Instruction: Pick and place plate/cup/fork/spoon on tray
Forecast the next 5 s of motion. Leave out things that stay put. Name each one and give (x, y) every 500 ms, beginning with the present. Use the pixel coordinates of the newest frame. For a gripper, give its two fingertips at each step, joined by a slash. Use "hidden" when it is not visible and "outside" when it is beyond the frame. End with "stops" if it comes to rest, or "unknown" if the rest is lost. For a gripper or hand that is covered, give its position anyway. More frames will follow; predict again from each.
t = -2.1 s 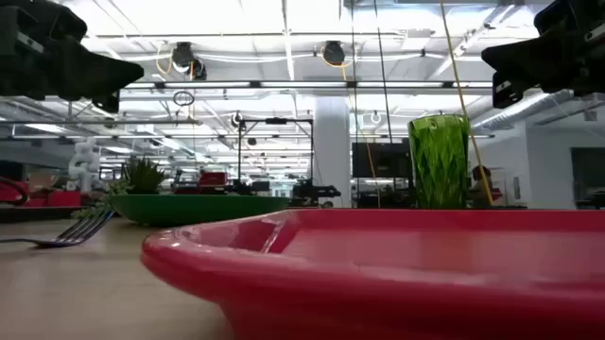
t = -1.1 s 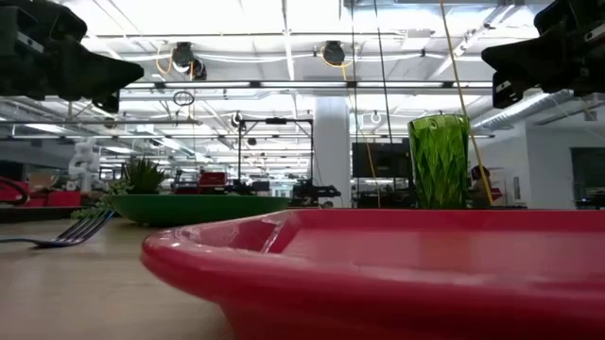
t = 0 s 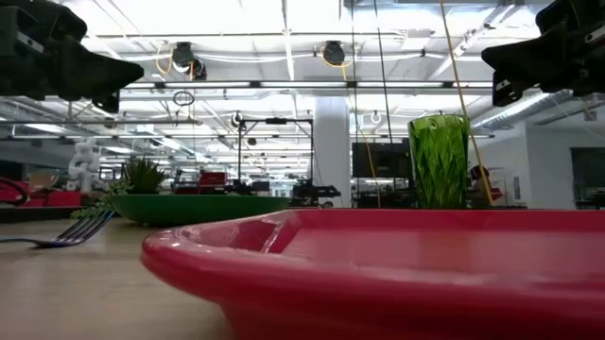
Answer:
green textured cup: (440, 164) (440, 164) (440, 164) (440, 164) (440, 164) (440, 164) (440, 164) (440, 164) (440, 164) (440, 164) (450, 156)
robot's left gripper: (141, 72)/(138, 70) (141, 71)/(138, 70) (141, 72)/(138, 70) (141, 71)/(138, 69) (141, 72)/(139, 70) (142, 72)/(139, 70) outside outside outside outside outside
robot's right gripper: (485, 53)/(485, 53) (485, 46)/(485, 46) (482, 23)/(482, 23) outside outside outside (433, 9)/(433, 9) (440, 29)/(440, 29) (452, 59)/(451, 61) (456, 101)/(448, 104) (449, 116)/(443, 118)

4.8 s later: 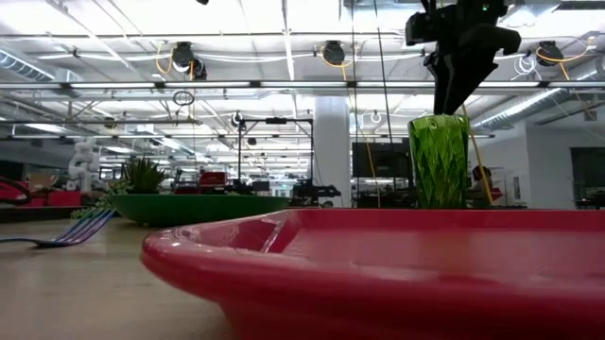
green textured cup: (440, 164) (466, 143) (492, 121) (529, 94) (591, 57) hidden hidden hidden hidden hidden hidden
robot's right gripper: (449, 110)/(442, 113) (450, 123)/(448, 124) (474, 104)/(473, 104) (519, 37)/(519, 37) outside outside outside outside outside outside outside

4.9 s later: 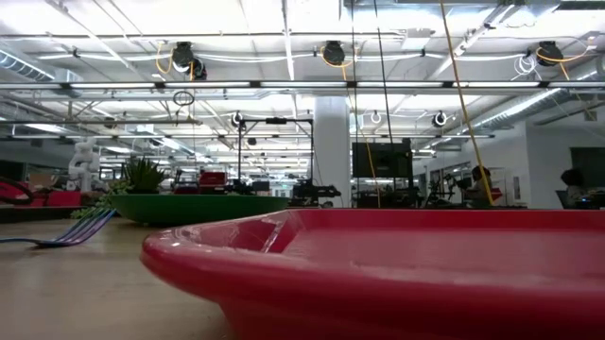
green plate: (199, 209) (199, 209) (199, 209) (199, 209) (199, 209) (199, 209) (199, 209) (199, 209) (199, 209) (201, 207) (240, 161)
robot's left gripper: outside (312, 32)/(312, 29) (339, 146)/(340, 145) (330, 194)/(331, 195) (327, 217)/(328, 218) (324, 219)/(325, 220) (296, 171)/(297, 171) (244, 183)/(247, 183) (241, 195)/(250, 199) (237, 218)/(240, 220) (219, 166)/(219, 166)

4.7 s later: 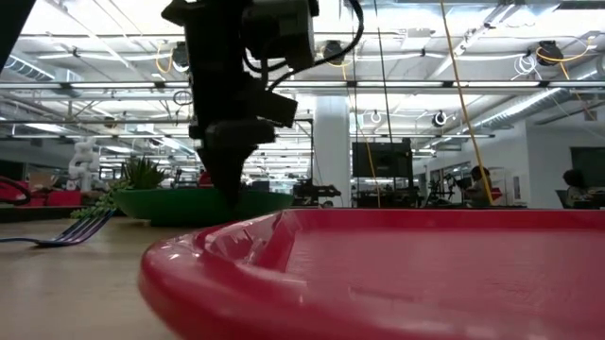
green plate: (202, 206) (265, 130) (328, 55) (455, 53) (514, 88) (529, 142) (535, 158) (527, 170) (533, 187) (538, 211) (537, 211)
robot's left gripper: (231, 208)/(232, 209) (215, 125)/(215, 125) outside outside outside outside (596, 117)/(595, 121) (597, 128)/(597, 132) outside outside (427, 114)/(420, 116)

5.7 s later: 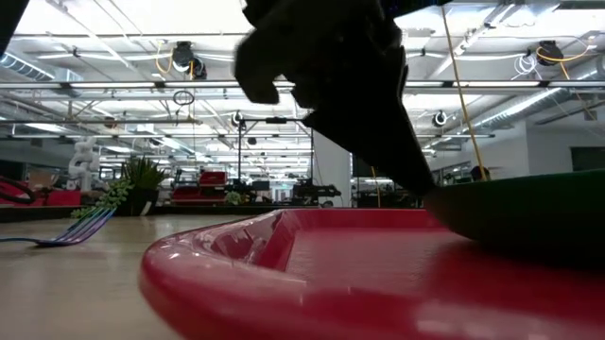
green plate: (541, 213) (550, 215) (554, 210) stops
robot's left gripper: (431, 188)/(432, 196) (442, 202)/(445, 211) (485, 146)/(492, 148) (401, 138)/(401, 142) (261, 163)/(257, 170) (172, 140)/(167, 148) outside outside (2, 201)/(41, 202) outside/(40, 227) outside/(28, 261)

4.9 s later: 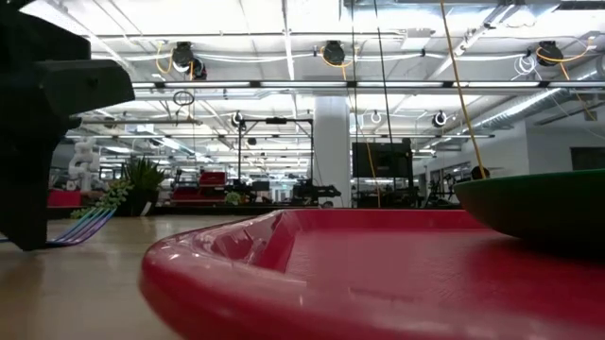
iridescent metal fork: (52, 235) (64, 236) (78, 146) (209, 73) (357, 39) (448, 59) (460, 170) (477, 234) (470, 256) stops
robot's left gripper: outside/(31, 254) (25, 259)/(32, 259) (90, 158)/(92, 157) (219, 64)/(221, 62) (370, 31)/(373, 27) (432, 72)/(436, 69) (431, 155)/(435, 153) (433, 211)/(437, 208) (426, 214)/(443, 203) (382, 186)/(402, 177) (418, 138)/(435, 129)

